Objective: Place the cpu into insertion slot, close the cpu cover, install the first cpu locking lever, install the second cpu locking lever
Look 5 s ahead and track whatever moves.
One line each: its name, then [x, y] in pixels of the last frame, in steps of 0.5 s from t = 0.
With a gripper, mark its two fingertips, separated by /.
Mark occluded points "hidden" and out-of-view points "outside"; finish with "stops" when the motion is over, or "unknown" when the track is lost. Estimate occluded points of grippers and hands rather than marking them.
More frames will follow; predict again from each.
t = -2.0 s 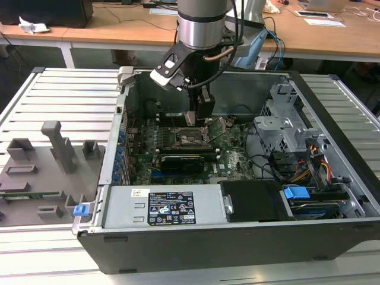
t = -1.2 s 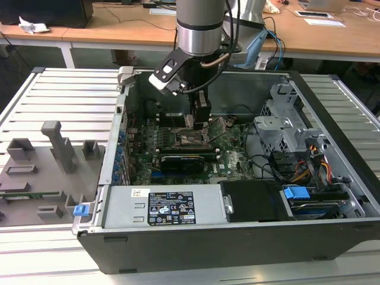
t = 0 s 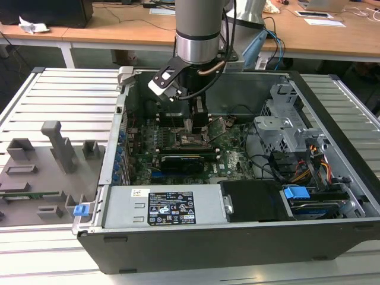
silver CPU chip: [194, 125] [192, 126] [192, 128] [191, 129] [191, 131] [191, 133] [191, 134] stops
gripper: [196, 133]/[194, 120] [195, 134]/[193, 121] [193, 135]/[191, 123] [193, 136]/[191, 124] [192, 137]/[191, 125] [192, 139]/[191, 127] [192, 141]/[190, 129] stops

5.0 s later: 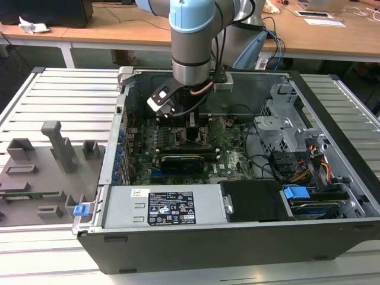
gripper: [191, 143]/[190, 131] [191, 143]/[190, 131] [191, 143]/[190, 131] [191, 144]/[190, 130] [192, 139]/[191, 129] [191, 135]/[191, 133] [191, 134]/[191, 133] [191, 133]/[191, 133] [191, 132]/[191, 132] [192, 131]/[192, 131] [192, 123]/[192, 123]

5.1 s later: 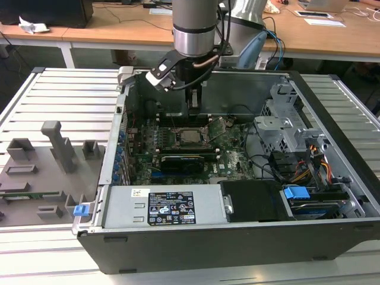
gripper: [193, 120]/[193, 120] [193, 120]/[193, 119] [193, 121]/[193, 121] [198, 120]/[198, 120] [204, 120]/[204, 120] [209, 121]/[209, 121] [213, 121]/[213, 121] [216, 121]/[216, 121] [220, 121]/[220, 120] [224, 121]/[224, 121] [225, 121]/[225, 121]

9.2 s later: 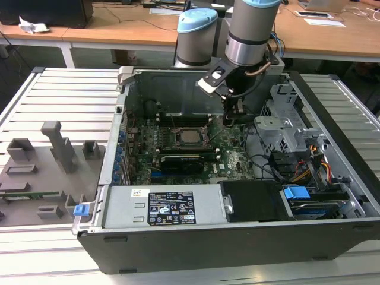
metal CPU socket cover: [214, 128] [211, 128] [209, 127] [207, 127] [203, 129] [197, 132] [192, 135] stops
gripper: [226, 124]/[226, 124] [224, 124]/[224, 124] [223, 124]/[222, 124] [219, 124]/[219, 124] [215, 125]/[215, 125] [211, 125]/[211, 125] [207, 126]/[207, 125] [204, 128]/[204, 127] [200, 130]/[200, 129] [194, 130]/[194, 130] [191, 132]/[191, 131]

